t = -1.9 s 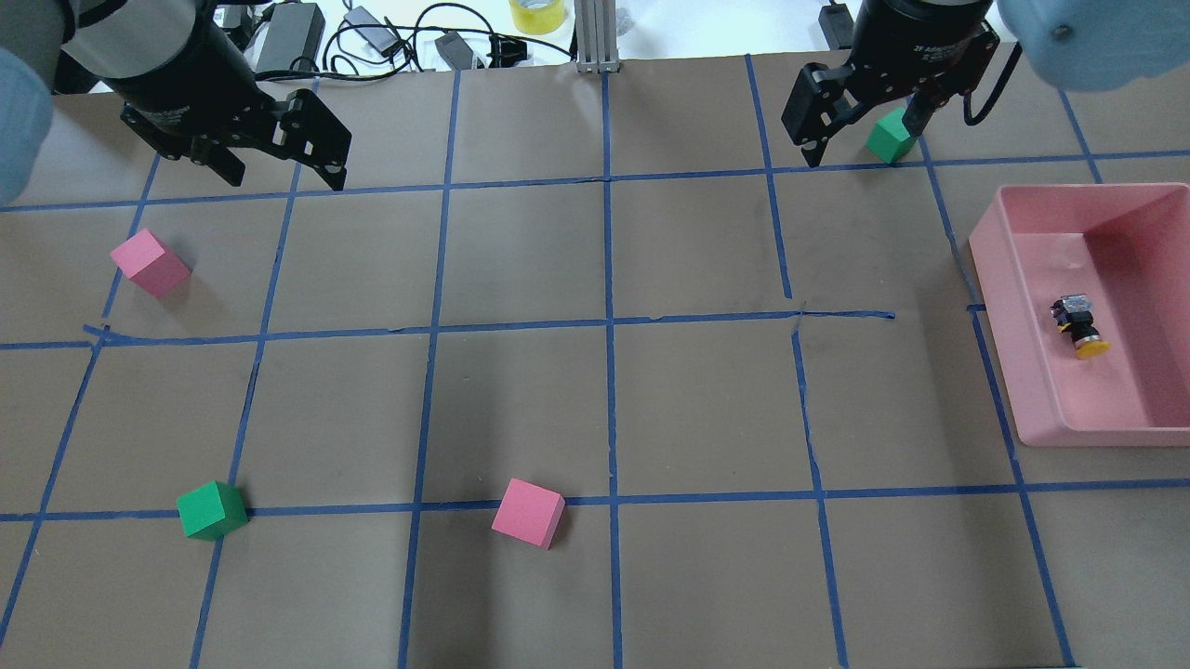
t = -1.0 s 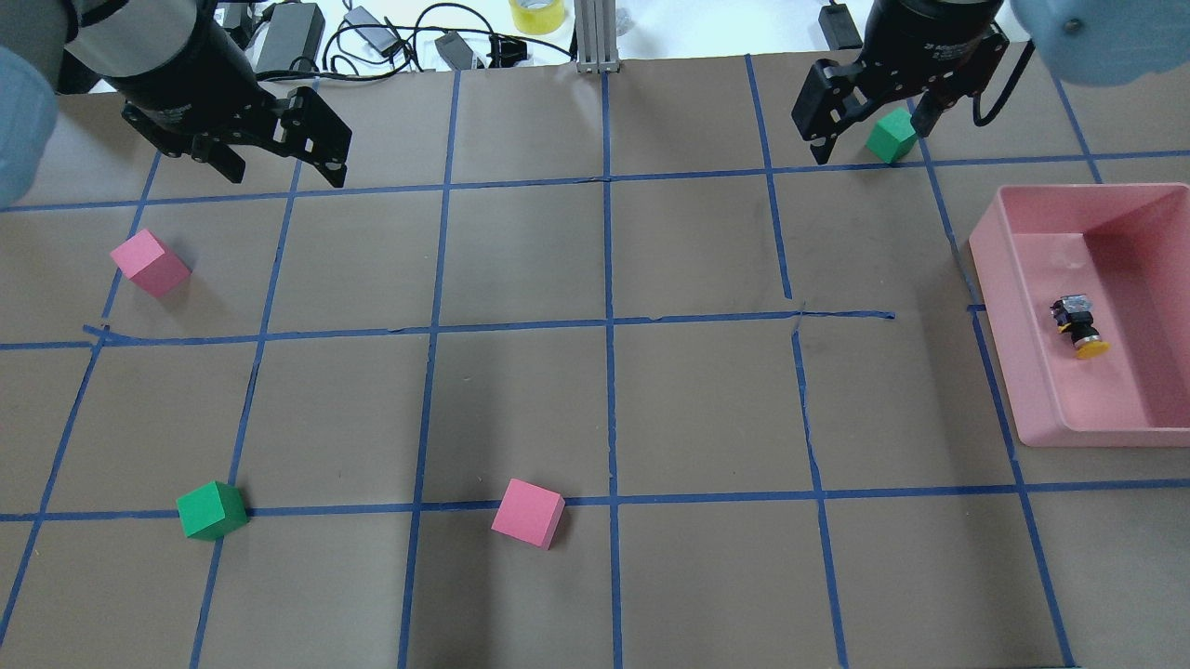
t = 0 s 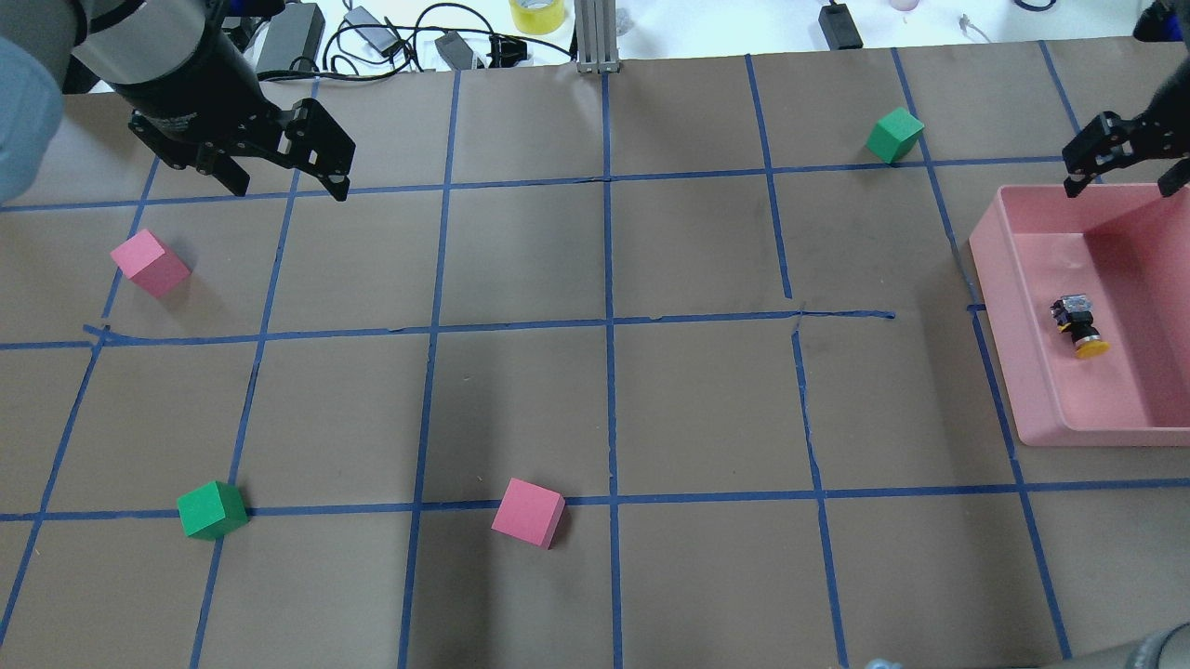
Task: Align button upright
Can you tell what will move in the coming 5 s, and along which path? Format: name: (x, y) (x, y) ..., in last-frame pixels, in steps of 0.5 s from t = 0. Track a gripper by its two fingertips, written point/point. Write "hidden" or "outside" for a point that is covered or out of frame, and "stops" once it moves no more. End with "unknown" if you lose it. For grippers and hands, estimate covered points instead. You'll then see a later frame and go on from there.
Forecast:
robot's left gripper: (247, 188)/(341, 191) (230, 181)/(326, 180) (214, 177)/(314, 178) (214, 167)/(314, 166) (213, 163)/(312, 162) (214, 162)/(314, 161) (211, 158)/(311, 157) (209, 156)/(310, 155) (209, 156)/(310, 155) (210, 156)/(311, 155) (229, 160)/(327, 156)
robot's right gripper: (1079, 197)/(1165, 196) (1087, 245)/(1165, 246) (1066, 267)/(1139, 269) (1053, 274)/(1125, 277) (1049, 280)/(1119, 283) (1050, 296)/(1119, 301) (1052, 310)/(1121, 315) (1051, 314)/(1120, 319) (1058, 318)/(1121, 323) (1061, 319)/(1128, 323) (1053, 307)/(1118, 313)

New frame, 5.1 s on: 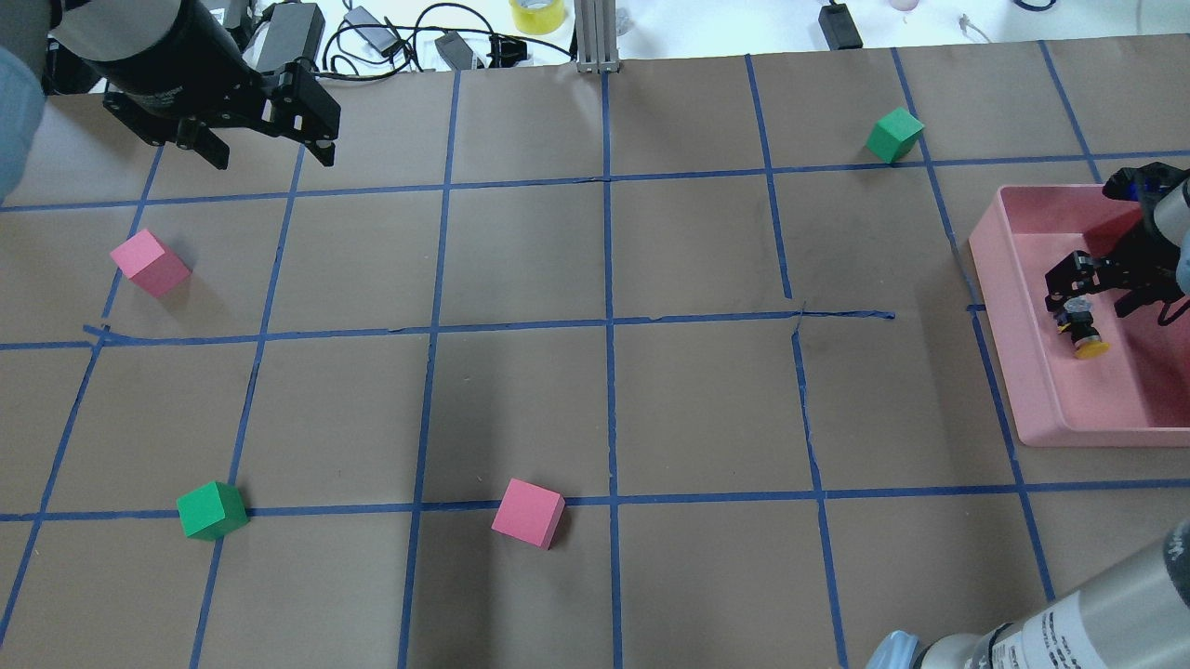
yellow-capped black push button: (1078, 325) (1078, 325) (1084, 325) (1117, 288) (1094, 226) (976, 186) (819, 215) (662, 243) (604, 286) (596, 310) (588, 321)
robot's left gripper: (229, 161)/(327, 157) (229, 162)/(327, 159) (232, 164)/(329, 160) (232, 163)/(329, 159) (231, 164)/(329, 161) (234, 166)/(331, 162) (244, 171)/(340, 167) (257, 201)/(350, 197) (248, 197)/(343, 194) (238, 195)/(335, 192) (229, 194)/(328, 191)
robot's right gripper: (1053, 305)/(1117, 311) (1051, 305)/(1114, 310) (1063, 315)/(1093, 318) (1093, 281)/(1126, 283) (1088, 205)/(1122, 203) (939, 163)/(972, 156) (774, 176)/(808, 172) (634, 221)/(665, 221) (588, 276)/(616, 276) (581, 296)/(608, 297) (573, 307)/(601, 308)

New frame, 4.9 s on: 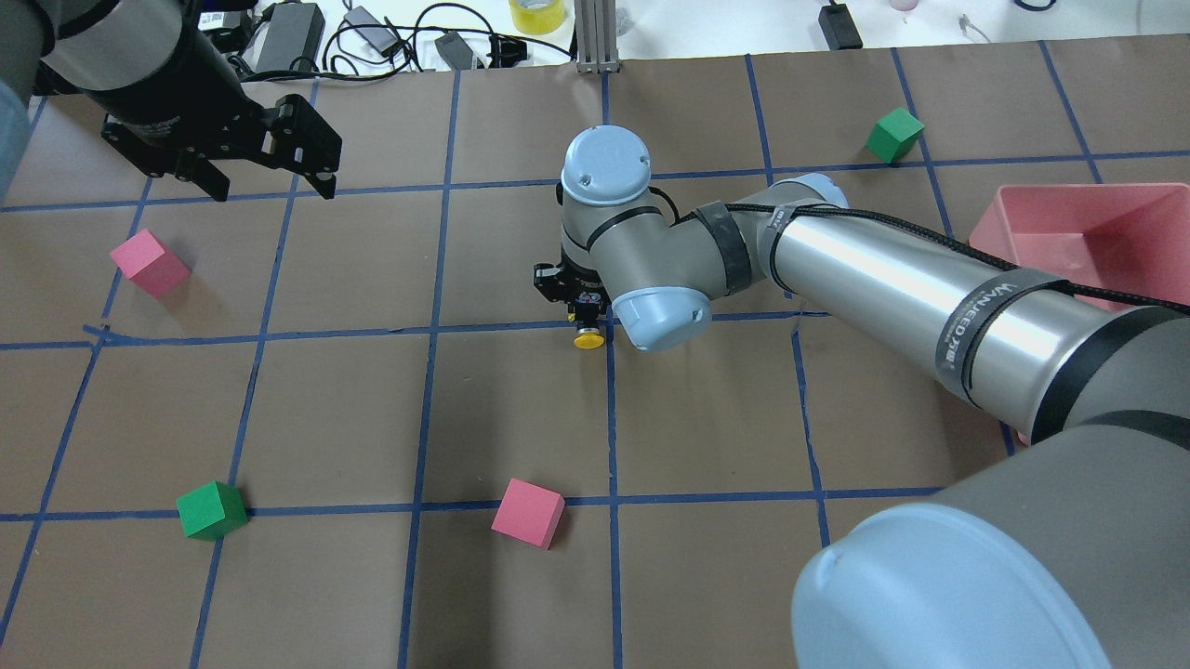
robot's left gripper: (230, 194)/(329, 190) (228, 194)/(327, 191) (228, 196)/(328, 193) (226, 192)/(325, 188) (239, 196)/(335, 193) (286, 211)/(375, 205) (367, 235)/(449, 236) (447, 296)/(522, 298) (473, 289)/(546, 290) (494, 306)/(560, 298) (536, 319)/(599, 312)
robot's right gripper: (573, 306)/(601, 307) (575, 309)/(603, 310) (575, 315)/(609, 316) (560, 299)/(619, 301) (595, 237)/(668, 239) (678, 181)/(760, 189) (746, 179)/(843, 172) (758, 165)/(857, 156) (778, 162)/(875, 162) (802, 166)/(902, 159) (811, 169)/(911, 158)

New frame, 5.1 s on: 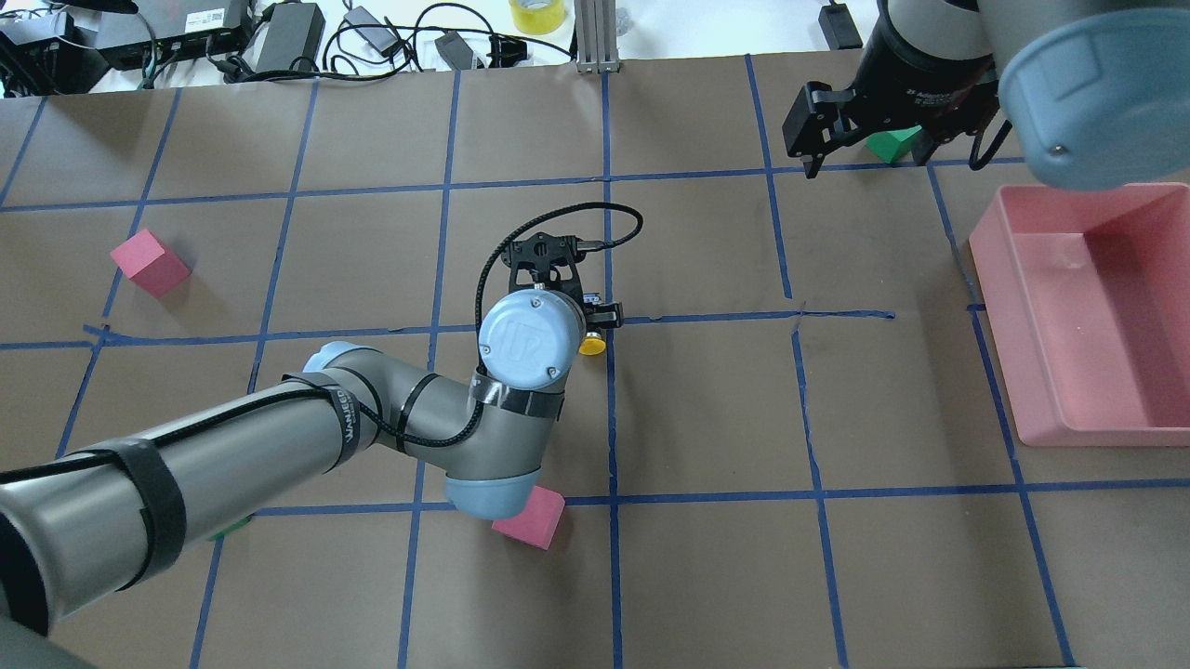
yellow-capped black push button: (589, 323) hidden hidden hidden hidden (586, 273) (611, 291) (626, 301) (617, 300) (608, 309) (606, 314)
robot's left gripper: (545, 323)/(607, 317) (555, 330)/(609, 329) (563, 331)/(608, 331) (576, 320)/(599, 319) (573, 295)/(597, 292) (563, 287)/(586, 276) (617, 307)/(631, 285) (629, 311)/(635, 289) (618, 313)/(623, 292) (617, 319)/(622, 297) (589, 308)/(610, 248)

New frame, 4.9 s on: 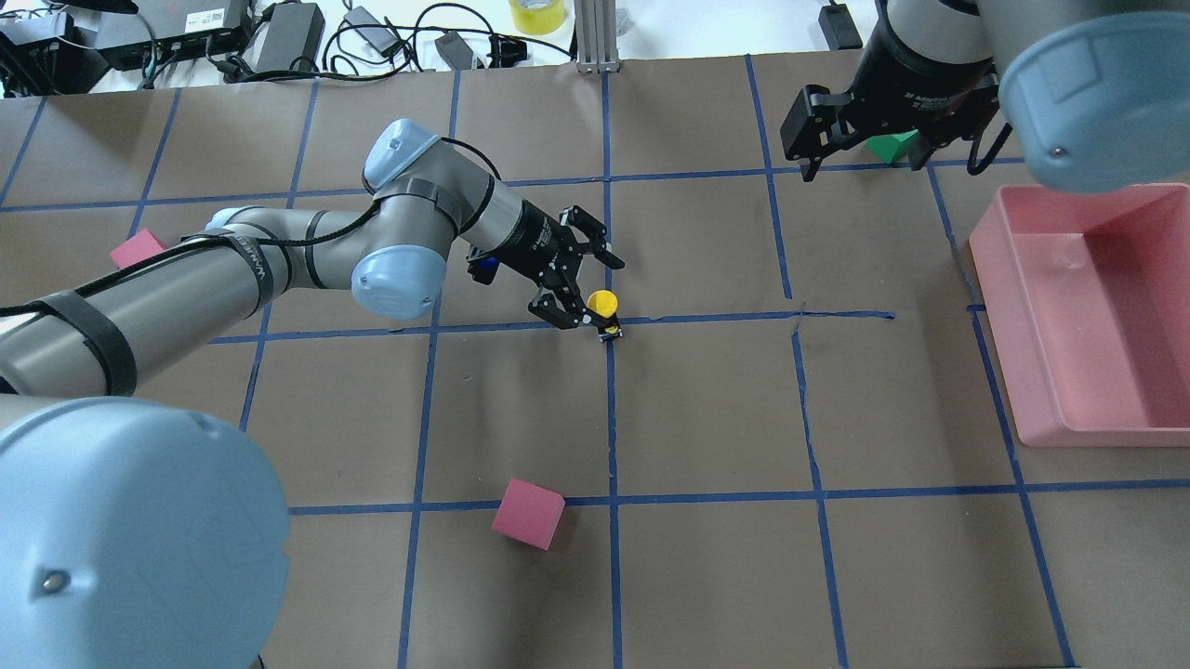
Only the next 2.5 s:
robot's left gripper: (602, 318)/(617, 264) (554, 261)/(584, 196) (480, 219)/(543, 165) (359, 205)/(448, 189) (292, 189)/(387, 182) (277, 181)/(374, 174)

